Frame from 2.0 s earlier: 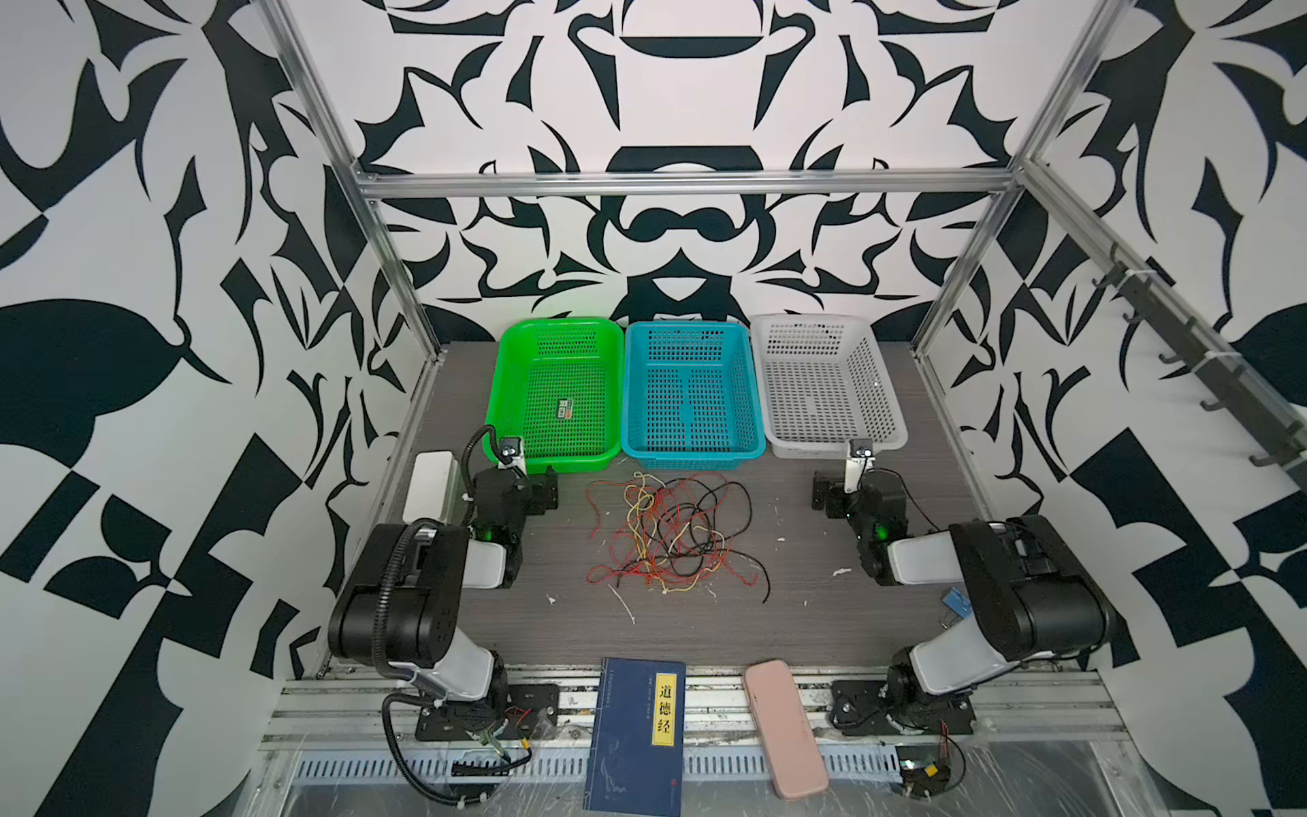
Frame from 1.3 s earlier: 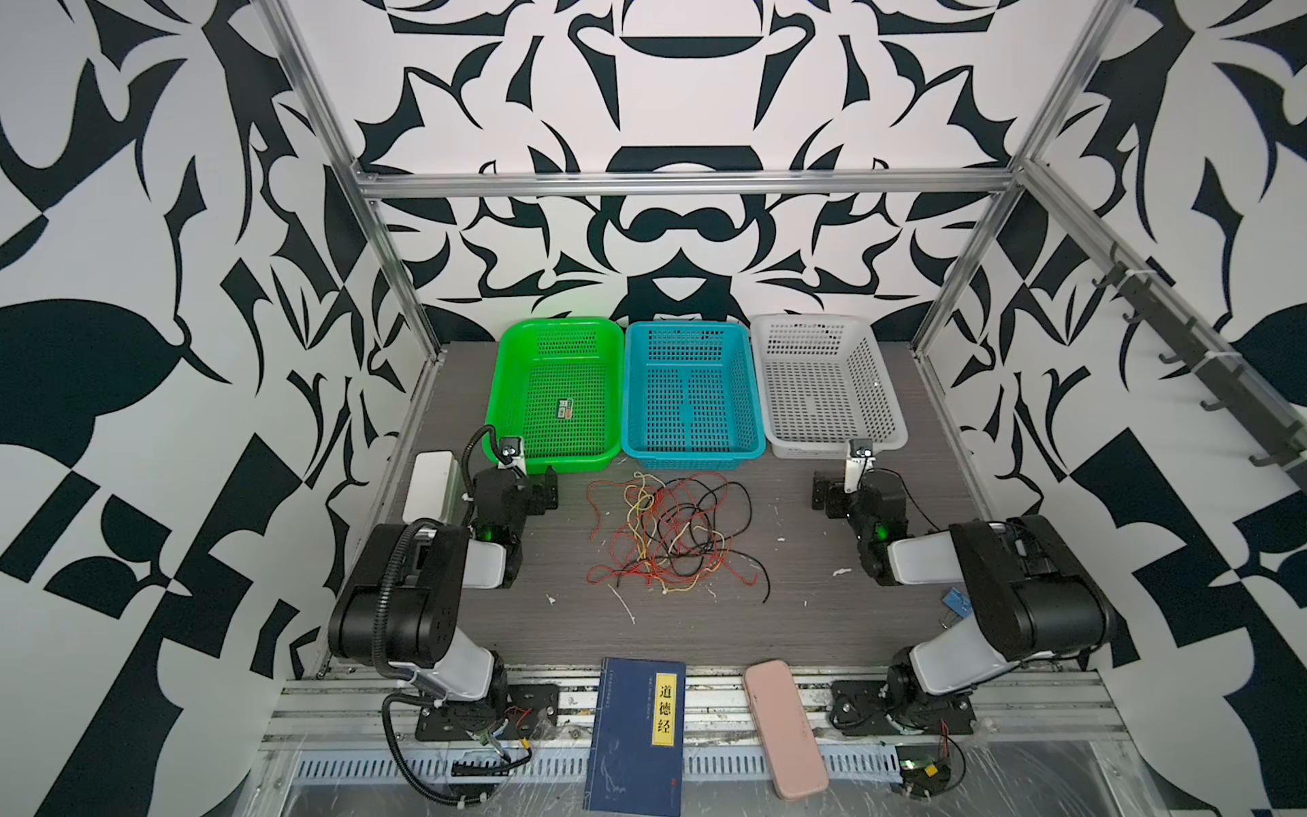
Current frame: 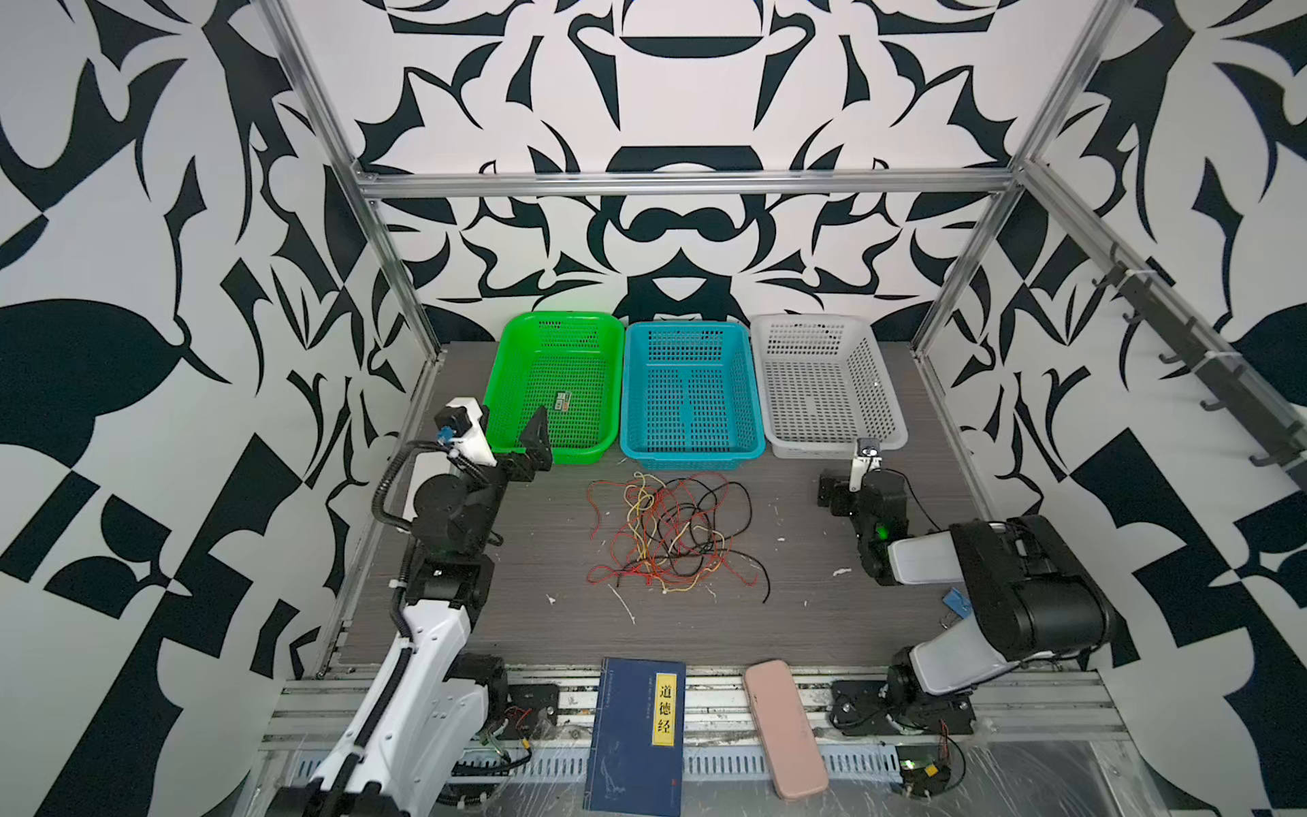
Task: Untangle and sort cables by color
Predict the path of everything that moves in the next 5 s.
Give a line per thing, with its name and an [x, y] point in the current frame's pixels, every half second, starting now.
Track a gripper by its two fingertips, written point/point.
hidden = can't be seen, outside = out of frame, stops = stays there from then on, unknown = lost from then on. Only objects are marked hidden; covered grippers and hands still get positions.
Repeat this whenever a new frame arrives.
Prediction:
red cable: [653, 513] [653, 513] [653, 513] [653, 513] [653, 513] [653, 513] [653, 513] [657, 508] [672, 485] [688, 463] [692, 448]
left gripper: [541, 404]/[545, 429] [549, 429]/[555, 453] [570, 433]/[576, 447] [584, 477]/[590, 494] [597, 513]/[601, 530] [598, 516]/[606, 527] [599, 519]/[610, 523] [605, 512]/[614, 513] [617, 476]/[623, 481] [630, 441]/[632, 450] [639, 419]/[639, 429]
right gripper: [821, 476]/[821, 488] [821, 476]/[821, 488] [821, 476]/[821, 488] [821, 476]/[821, 488] [821, 476]/[821, 488] [821, 476]/[821, 488] [821, 476]/[821, 488] [814, 473]/[812, 486] [779, 457]/[768, 476] [743, 441]/[724, 466] [706, 442]/[693, 460]

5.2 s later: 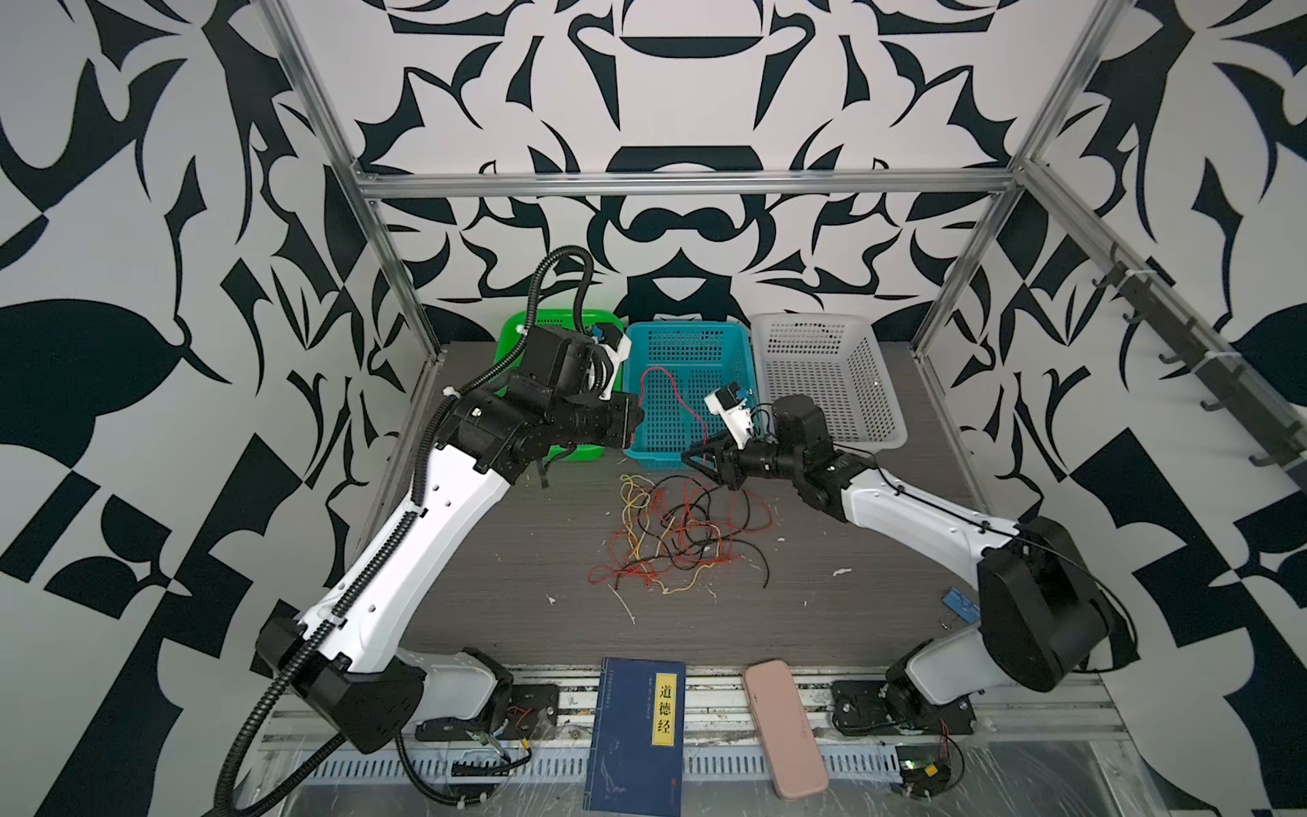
red cable: [690, 443] [692, 417] [690, 400] [692, 396] [688, 396] [684, 396] [682, 385] stops
left gripper: [641, 413]/[641, 423] [653, 361]/[653, 371] [662, 327]/[662, 337] [663, 326]/[663, 336] [658, 315]/[658, 326] [652, 305]/[652, 315] [646, 294]/[646, 304] stops
right gripper: [688, 447]/[682, 460] [685, 457]/[681, 468] [689, 469]/[684, 481] [692, 428]/[680, 444] [695, 447]/[686, 461] [697, 466]/[692, 477] [705, 481]/[699, 494] [695, 459]/[688, 474] [684, 454]/[678, 470] [691, 495]/[687, 511] [691, 483]/[685, 498]

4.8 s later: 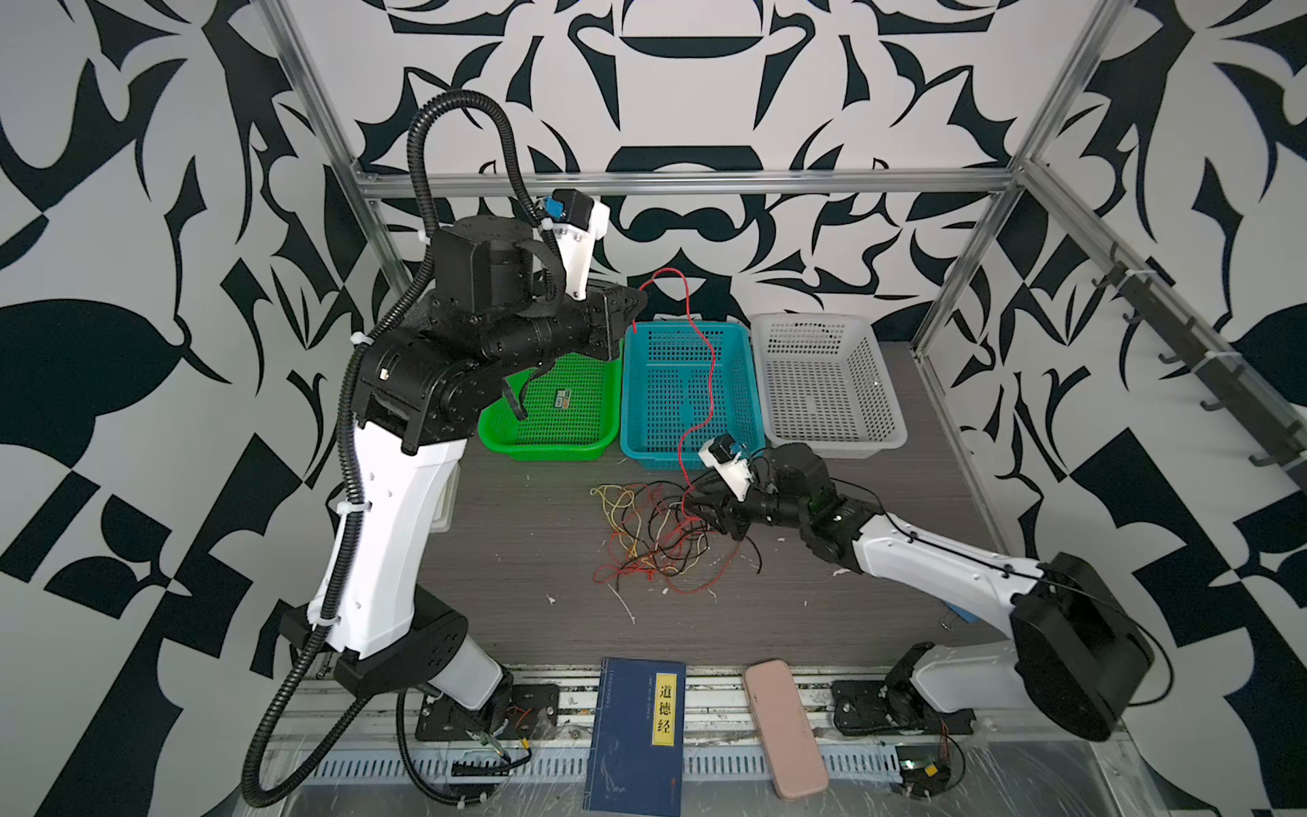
red cable: [686, 384] [686, 382] [676, 378] [668, 381] [659, 383] [669, 370] [640, 366] [612, 347] [595, 331] [582, 336] [580, 329]
left gripper: [643, 296]/[643, 306] [647, 296]/[647, 306] [643, 296]/[643, 306] [639, 290]/[639, 300] [634, 283]/[634, 293] [622, 278]/[622, 288] [591, 277]/[591, 287] [551, 262]/[551, 272] [548, 254]/[548, 264] [528, 249]/[528, 259] [523, 249]/[523, 259]
right gripper: [690, 492]/[686, 509] [692, 472]/[684, 486] [656, 453]/[645, 468] [656, 489]/[647, 503] [656, 524]/[649, 538] [675, 526]/[671, 541] [692, 482]/[686, 493] [710, 448]/[703, 457] [720, 466]/[713, 476] [724, 477]/[718, 487] [717, 480]/[711, 491]

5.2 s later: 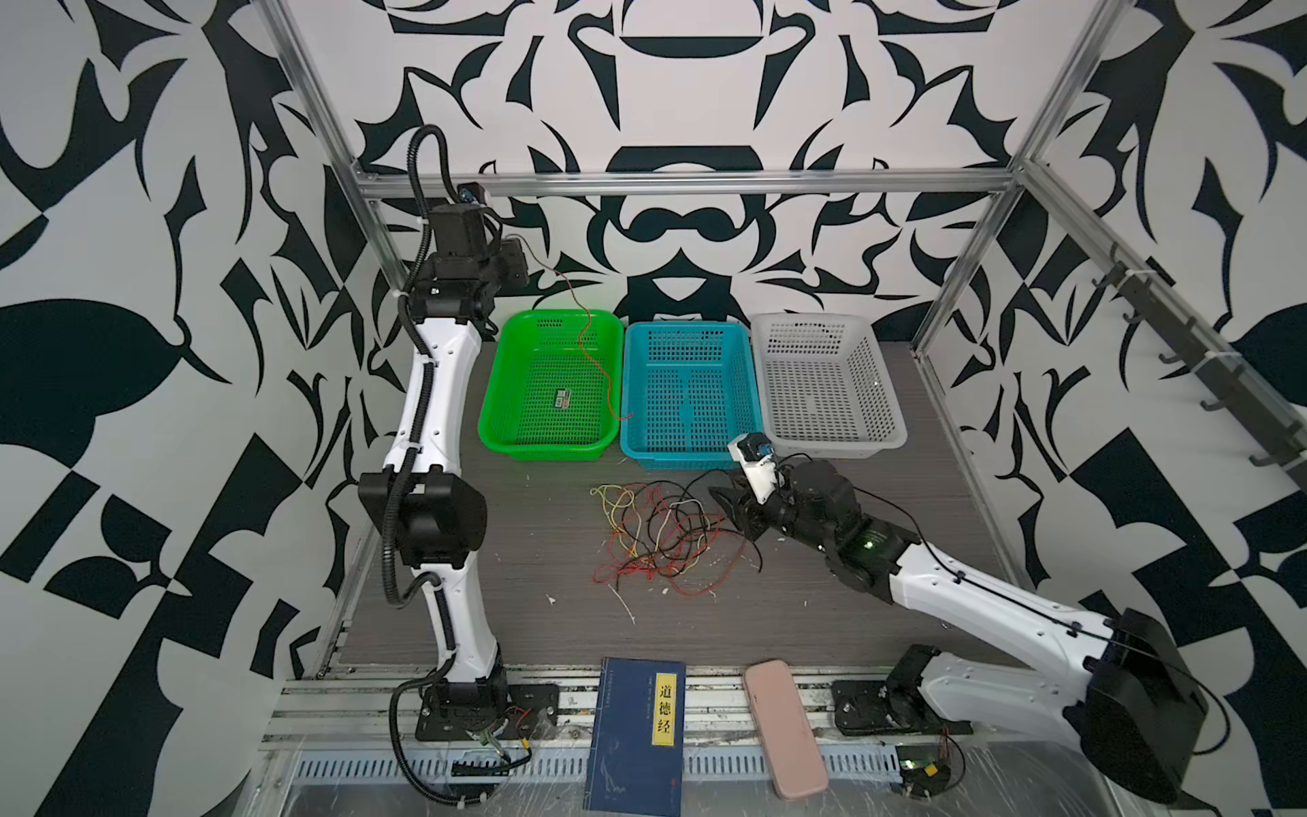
red cable: [580, 327] [576, 368] [578, 393] [578, 395] [578, 396] [578, 396] [575, 391] [570, 384] [560, 379] stops
left gripper: [521, 249]/[521, 259] [535, 298]/[535, 308] [556, 341]/[556, 355] [589, 362]/[589, 383] [611, 419]/[610, 441] [617, 454]/[615, 468] [610, 438]/[608, 449] [600, 406]/[598, 417] [582, 380]/[578, 394] [589, 378]/[585, 398] [602, 390]/[596, 421]

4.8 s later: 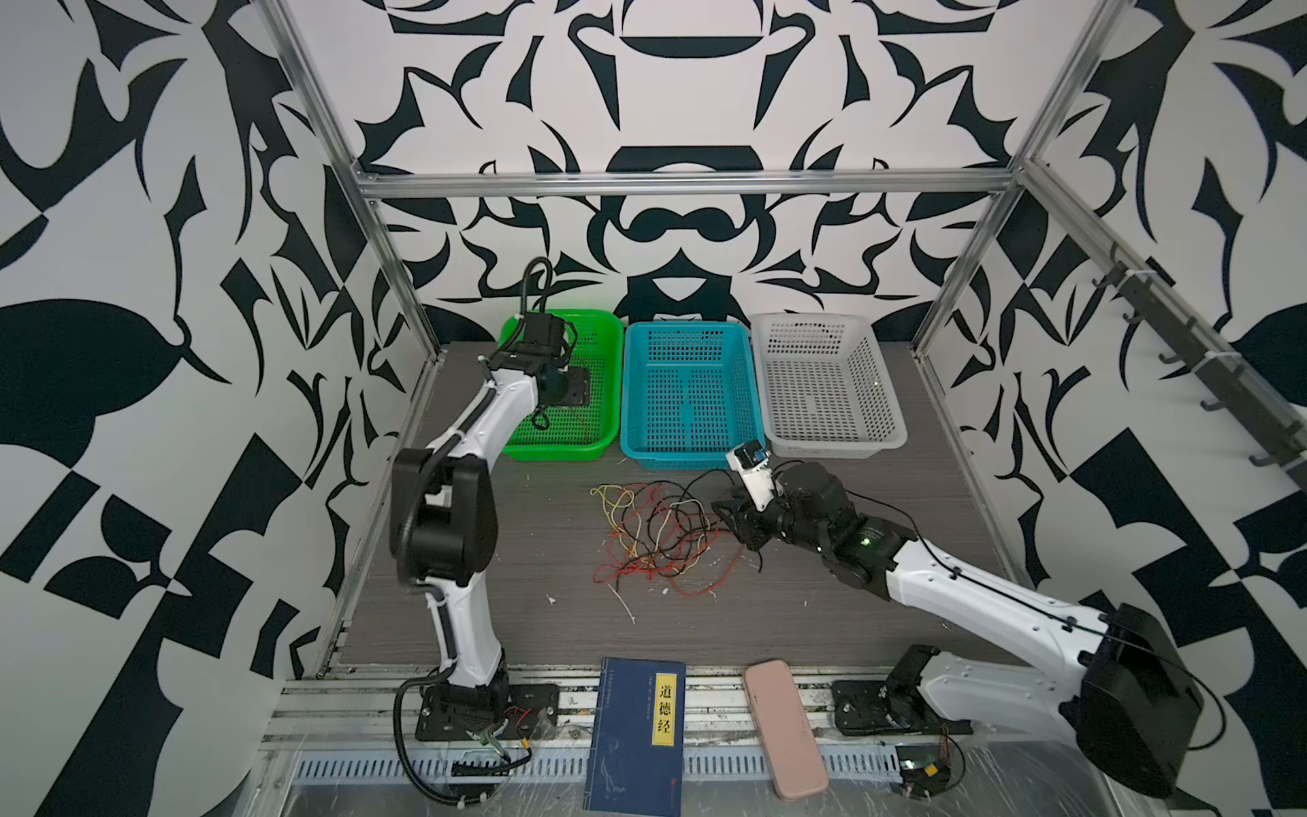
yellow cable: [639, 531] [639, 531] [639, 531] [639, 531] [639, 531] [639, 531] [639, 528] [640, 511] [641, 495] [653, 494] [662, 504]
left gripper: [590, 376]/[588, 400] [621, 411]/[607, 451] [684, 547]/[668, 568] [684, 561]/[661, 584] [687, 559]/[657, 586] [633, 502]/[622, 527] [625, 506]/[618, 526] [628, 493]/[621, 508] [630, 479]/[625, 491] [656, 476]/[651, 486] [666, 486]/[662, 494]
right gripper: [717, 496]/[711, 507] [729, 502]/[723, 513] [756, 490]/[749, 500] [759, 500]/[753, 511] [755, 501]/[749, 511] [752, 502]/[745, 513] [750, 501]/[744, 512] [745, 496]/[737, 508] [739, 490]/[730, 504] [719, 453]/[703, 476] [674, 453]/[666, 472]

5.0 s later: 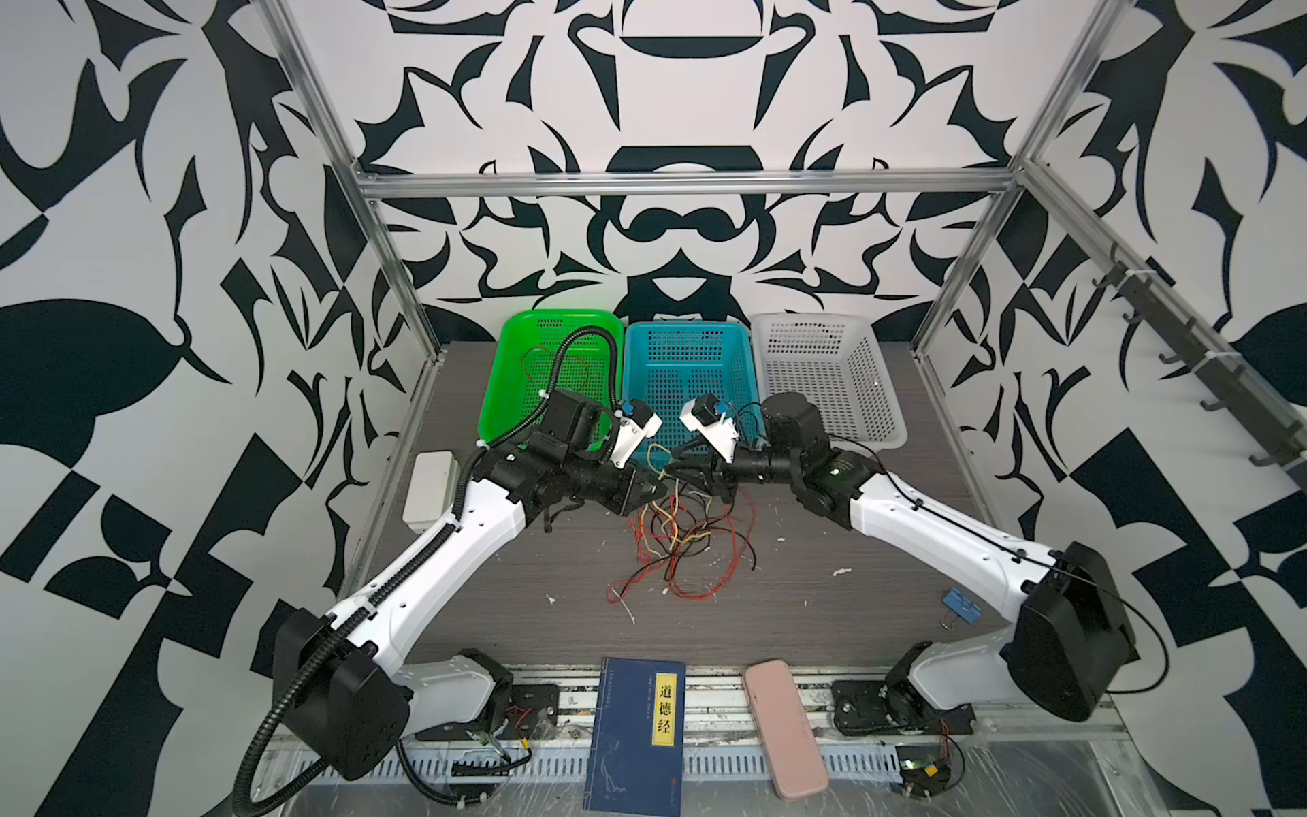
yellow cable: [662, 504] [662, 515] [661, 508] [658, 496] [654, 469] [658, 473] [661, 478] [659, 478] [655, 471] stops
black cable: [692, 521] [692, 517] [690, 518] [683, 520] [664, 522] [665, 518] [670, 521] [671, 520] [665, 516] stops
left gripper: [666, 486]/[662, 494] [666, 478]/[662, 486] [663, 463]/[661, 471] [663, 448]/[661, 456] [671, 436]/[669, 444] stops
right gripper: [674, 453]/[666, 472] [666, 464]/[660, 480] [666, 465]/[661, 479] [667, 472]/[663, 484] [676, 498]/[671, 508] [691, 490]/[686, 503] [683, 471]/[677, 487] [643, 469]/[636, 483] [630, 464]/[622, 479] stops

